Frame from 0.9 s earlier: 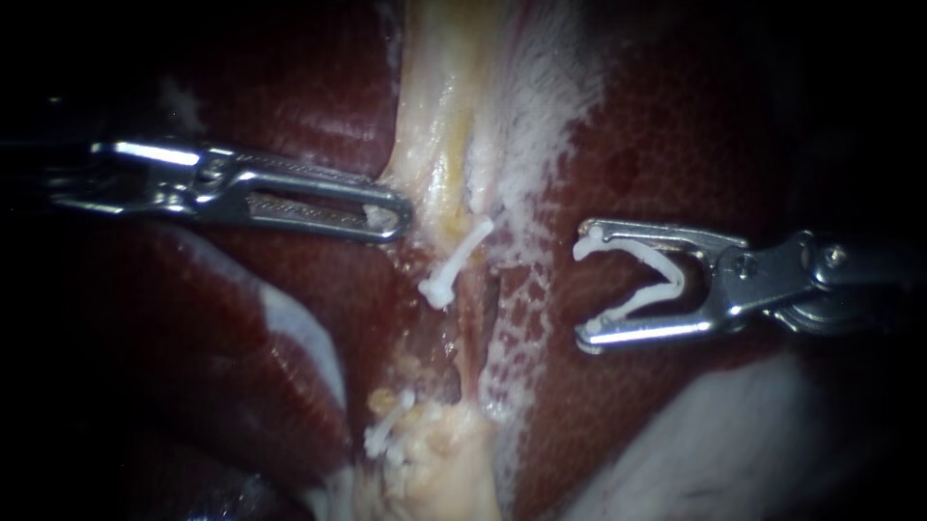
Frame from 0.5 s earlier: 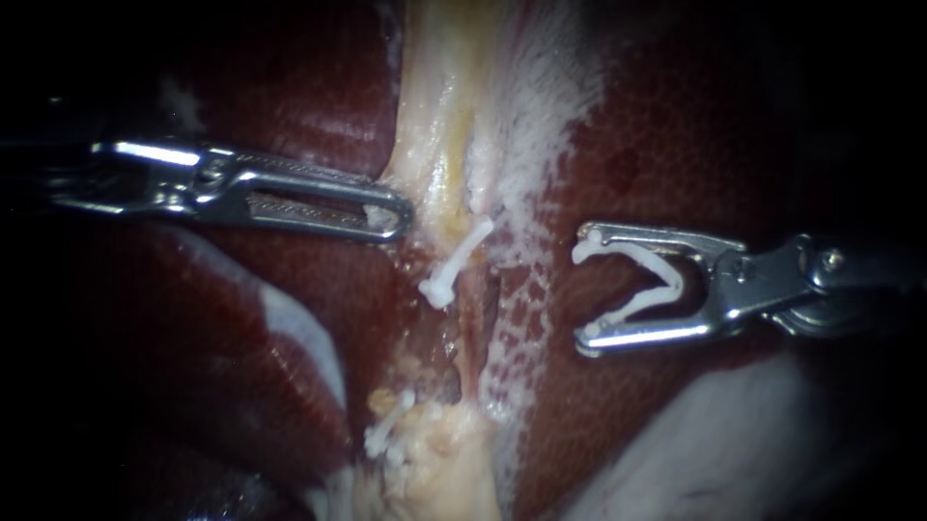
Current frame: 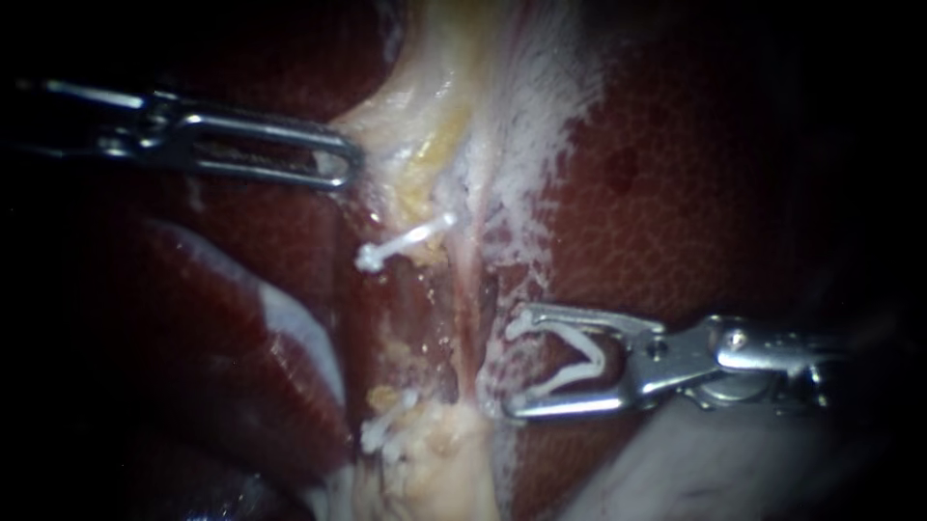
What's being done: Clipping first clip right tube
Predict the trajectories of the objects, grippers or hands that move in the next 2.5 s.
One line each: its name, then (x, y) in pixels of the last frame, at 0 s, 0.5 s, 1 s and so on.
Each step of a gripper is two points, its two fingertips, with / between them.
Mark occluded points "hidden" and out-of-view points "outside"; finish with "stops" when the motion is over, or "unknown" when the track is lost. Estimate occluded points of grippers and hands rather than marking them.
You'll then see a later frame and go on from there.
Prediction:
white surgical clip: (556, 357) (505, 354) (461, 365) (455, 392) (452, 407) (458, 392)
left gripper: (361, 155)/(355, 174) (328, 129)/(324, 148) (332, 129)/(327, 148) stops
right gripper: (517, 311)/(501, 411) (469, 310)/(454, 403) (429, 327)/(406, 415) (415, 352)/(401, 444) (420, 368)/(404, 460) (413, 378)/(404, 407)

